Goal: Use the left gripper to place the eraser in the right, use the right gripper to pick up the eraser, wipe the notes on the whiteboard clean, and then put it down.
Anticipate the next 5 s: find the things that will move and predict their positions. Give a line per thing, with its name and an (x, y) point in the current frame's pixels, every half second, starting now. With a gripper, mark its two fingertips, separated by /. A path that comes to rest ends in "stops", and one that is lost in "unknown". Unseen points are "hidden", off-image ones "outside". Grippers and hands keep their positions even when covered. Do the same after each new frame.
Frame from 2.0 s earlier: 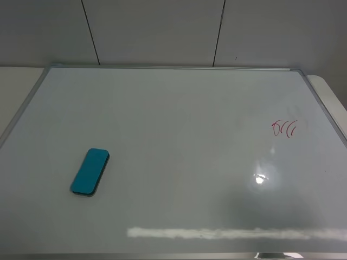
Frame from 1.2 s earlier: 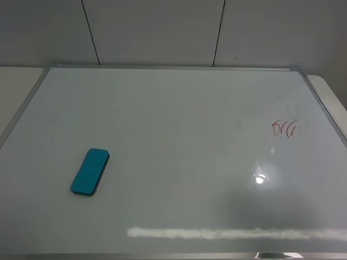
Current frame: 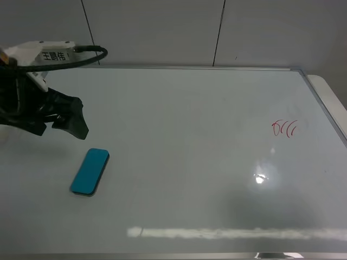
teal whiteboard eraser: (90, 172) (90, 172) (90, 172) (92, 171) (127, 157) (192, 149) (270, 166) (288, 174) (285, 174) stops
left gripper: (85, 139)/(87, 134) (87, 152)/(90, 148) (88, 171)/(91, 167) (92, 173)/(94, 169) (126, 159)/(128, 156) (191, 151)/(194, 149) (269, 168)/(273, 166) (284, 164)/(287, 161) (226, 121)/(230, 119) (152, 76)/(156, 74) outside

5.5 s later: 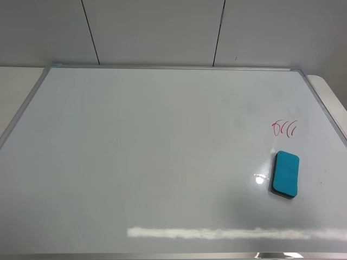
right gripper: outside outside outside outside outside outside outside outside (323, 138)/(346, 157) (290, 145)/(338, 161) (260, 148)/(306, 168)

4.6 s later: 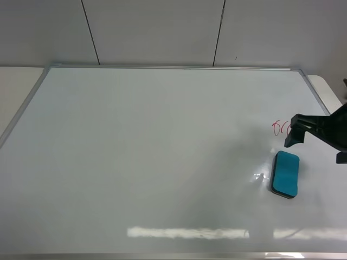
teal whiteboard eraser: (285, 174) (285, 174) (285, 174) (285, 174) (285, 174) (285, 174) (285, 174) (290, 175) (294, 177) (287, 145) (269, 136)
right gripper: (285, 146)/(337, 161) (259, 150)/(304, 169) (255, 161)/(301, 180) (259, 171)/(307, 187) (264, 175)/(313, 190) (269, 174)/(320, 187) (269, 173)/(320, 185) (275, 174)/(314, 183) (281, 175)/(307, 181) (274, 146)/(299, 147) (259, 138)/(280, 135)

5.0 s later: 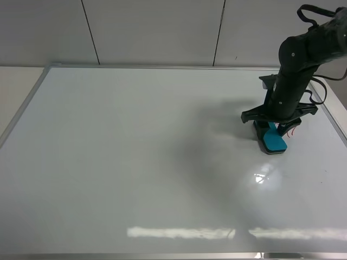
teal whiteboard eraser: (269, 136) (300, 134) (273, 128) (267, 118) (274, 116) (262, 117) (265, 118) (295, 137) (300, 176) (304, 177) (306, 177)
right gripper: (259, 138)/(280, 135) (289, 135)/(311, 135) (263, 129)/(284, 129) (258, 119)/(277, 120) (264, 116)/(284, 117) (252, 119)/(273, 117) (254, 121)/(277, 118) (281, 139)/(309, 140) (285, 175)/(314, 177) (276, 166)/(316, 166) (287, 138)/(326, 139)

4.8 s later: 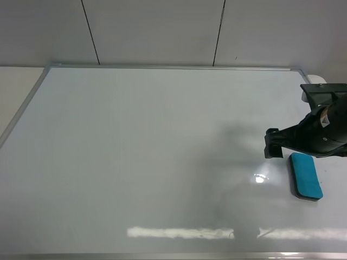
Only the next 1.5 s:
right gripper: (267, 157)/(317, 157) (331, 99)/(346, 101) outside outside

